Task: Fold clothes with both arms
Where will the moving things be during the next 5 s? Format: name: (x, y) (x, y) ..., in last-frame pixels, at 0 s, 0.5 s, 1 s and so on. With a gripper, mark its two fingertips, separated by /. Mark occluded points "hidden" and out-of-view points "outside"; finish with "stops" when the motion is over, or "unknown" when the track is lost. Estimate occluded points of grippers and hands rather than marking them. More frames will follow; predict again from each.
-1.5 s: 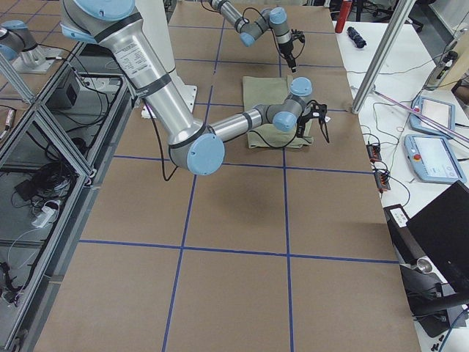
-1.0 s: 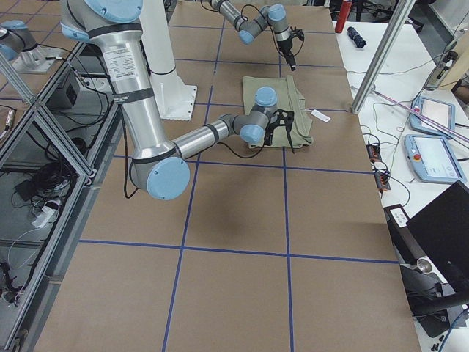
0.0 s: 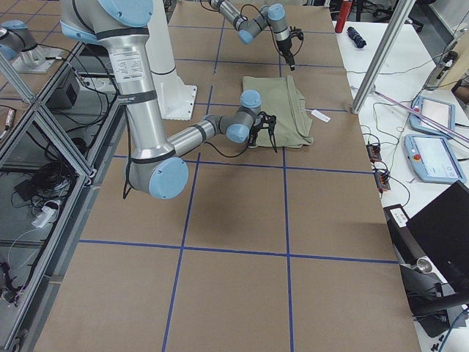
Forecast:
olive green shirt: (276, 113) (267, 117) (258, 120) (238, 127) (234, 129) (230, 130) (230, 130) (230, 130) (230, 130) (241, 125) (251, 120)
robot's left gripper: (287, 64)/(292, 70) (287, 64)/(292, 70) (287, 62)/(292, 69) (286, 62)/(290, 68) (275, 68)/(277, 74) (248, 80)/(251, 86) (238, 83)/(242, 91) (234, 87)/(238, 94) (235, 91)/(236, 93) (241, 87)/(241, 88) (265, 78)/(265, 79)
robot's right gripper: (255, 136)/(253, 145) (250, 142)/(250, 142) (217, 138)/(217, 139) (180, 136)/(180, 136) (183, 123)/(180, 134) (206, 114)/(201, 131) (215, 115)/(209, 132) (216, 115)/(210, 132) stops

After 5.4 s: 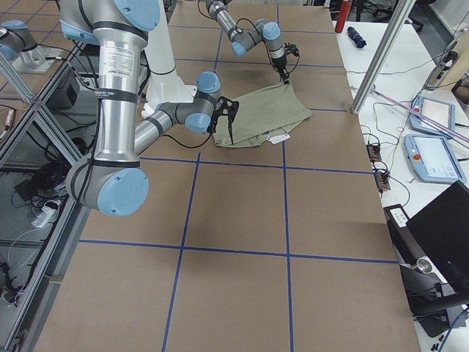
olive green shirt: (259, 116) (269, 114) (277, 113) stops
robot's left gripper: (284, 83)/(285, 83) (309, 84)/(310, 84) (317, 85)/(318, 87) (322, 68)/(325, 76) (304, 53)/(304, 62) (284, 43)/(283, 51) (281, 45)/(280, 52) (281, 45)/(280, 52) (281, 45)/(280, 53) (278, 48)/(277, 55) (278, 49)/(277, 56)
robot's right gripper: (220, 115)/(214, 131) (222, 113)/(216, 129) (223, 112)/(217, 129) (230, 111)/(225, 127) (240, 108)/(240, 120) (237, 115)/(241, 126) (234, 119)/(238, 129) (232, 121)/(236, 132) (233, 124)/(237, 134) (233, 135)/(237, 145) (240, 129)/(244, 140)

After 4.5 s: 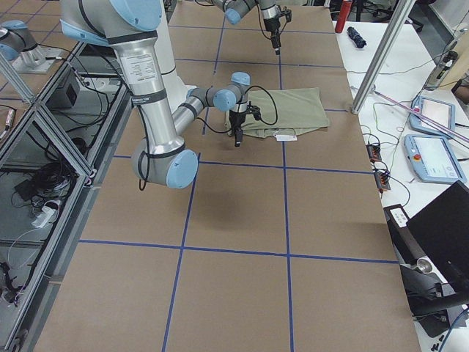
robot's right gripper: (233, 135)/(237, 146) (241, 127)/(245, 138) (246, 119)/(251, 129) (242, 124)/(247, 134) (243, 126)/(248, 136) (247, 132)/(252, 142) (250, 139)/(256, 150) (265, 121)/(270, 132) (267, 121)/(273, 132) (269, 125)/(275, 136) (277, 136)/(284, 147)

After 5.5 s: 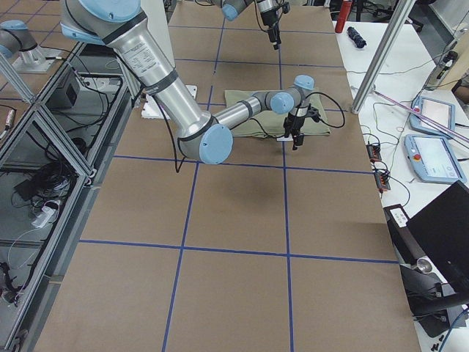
robot's left gripper: (278, 45)/(276, 50) (278, 45)/(276, 51) (252, 67)/(253, 70) (227, 82)/(231, 88) (227, 88)/(231, 96) (227, 91)/(230, 97) (228, 93)/(230, 97) (228, 94)/(228, 95) stops
robot's right gripper: (286, 138)/(294, 149) (294, 118)/(302, 129) (270, 109)/(275, 122) (259, 104)/(262, 118) (258, 105)/(261, 119) (258, 106)/(261, 120) (258, 106)/(261, 120) (257, 107)/(260, 120) (252, 108)/(248, 120) (243, 116)/(234, 127) (236, 121)/(227, 131)

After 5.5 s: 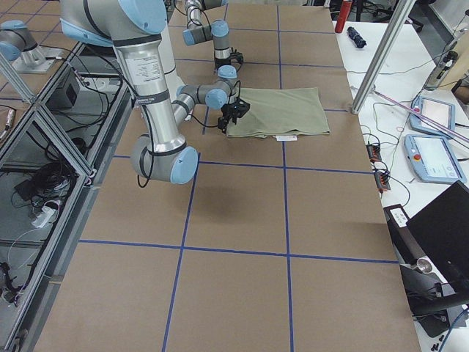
robot's right gripper: (234, 123)/(224, 133) (231, 123)/(222, 133) (228, 128)/(224, 132) (228, 127)/(223, 132) (227, 124)/(218, 134) (226, 125)/(217, 134) stops

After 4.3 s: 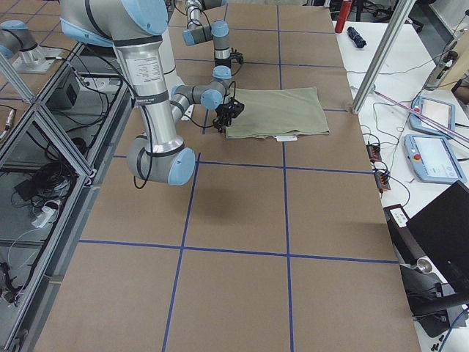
olive green shirt: (276, 113) (275, 113) (275, 113) (275, 113) (261, 110) (253, 108) (260, 108) (266, 109) (269, 109) (273, 109) (275, 109)
robot's left gripper: (226, 92)/(226, 92) (226, 92)/(226, 92) (226, 92)/(226, 92) (225, 89)/(225, 89) (212, 81)/(212, 81) (206, 78)/(206, 78) (234, 74)/(234, 75) (255, 78)/(255, 78) (269, 78)/(269, 78) (280, 80)/(280, 80) (299, 71)/(301, 75)
robot's right gripper: (226, 127)/(220, 132) (224, 129)/(224, 130) (227, 126)/(226, 127) (227, 120)/(227, 120) (212, 110)/(212, 110) (206, 108)/(206, 108) (233, 108)/(232, 108) (266, 107)/(266, 107) (285, 106)/(285, 106) (289, 108)/(288, 109) (300, 109)/(294, 115)

